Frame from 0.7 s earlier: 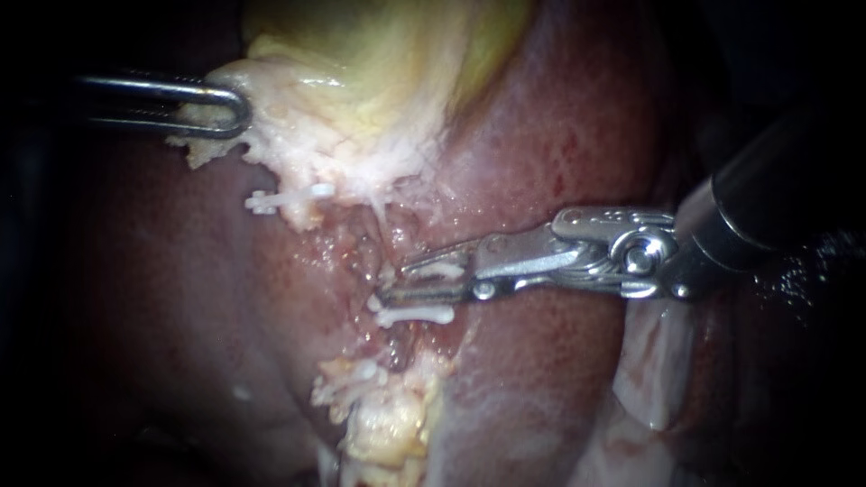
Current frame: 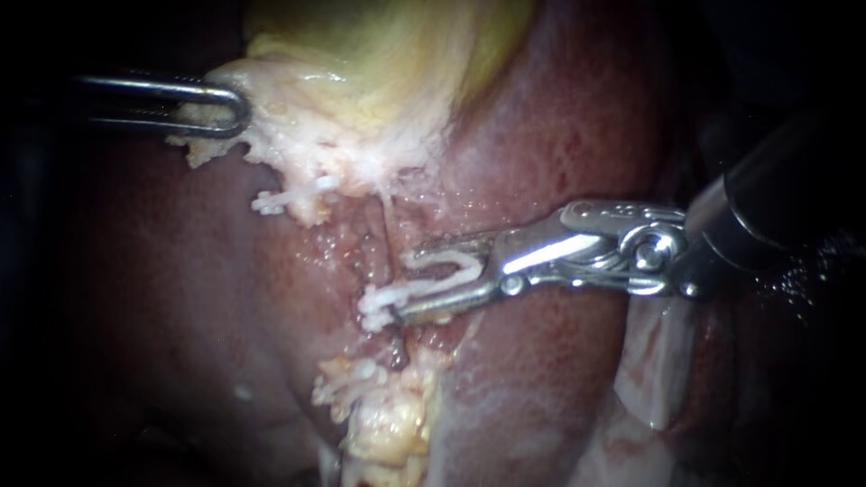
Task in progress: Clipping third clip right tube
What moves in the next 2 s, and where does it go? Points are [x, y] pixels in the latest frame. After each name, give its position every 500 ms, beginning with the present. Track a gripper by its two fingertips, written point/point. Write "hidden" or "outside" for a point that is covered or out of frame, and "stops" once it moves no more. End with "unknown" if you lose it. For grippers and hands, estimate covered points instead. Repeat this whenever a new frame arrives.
white plastic surgical clip: [438, 280] [412, 263] [391, 255] [379, 258] [375, 246]
right gripper: [390, 317]/[405, 264] [364, 299]/[372, 242] [344, 290]/[344, 231] [332, 294]/[325, 238] [325, 256]/[321, 239]

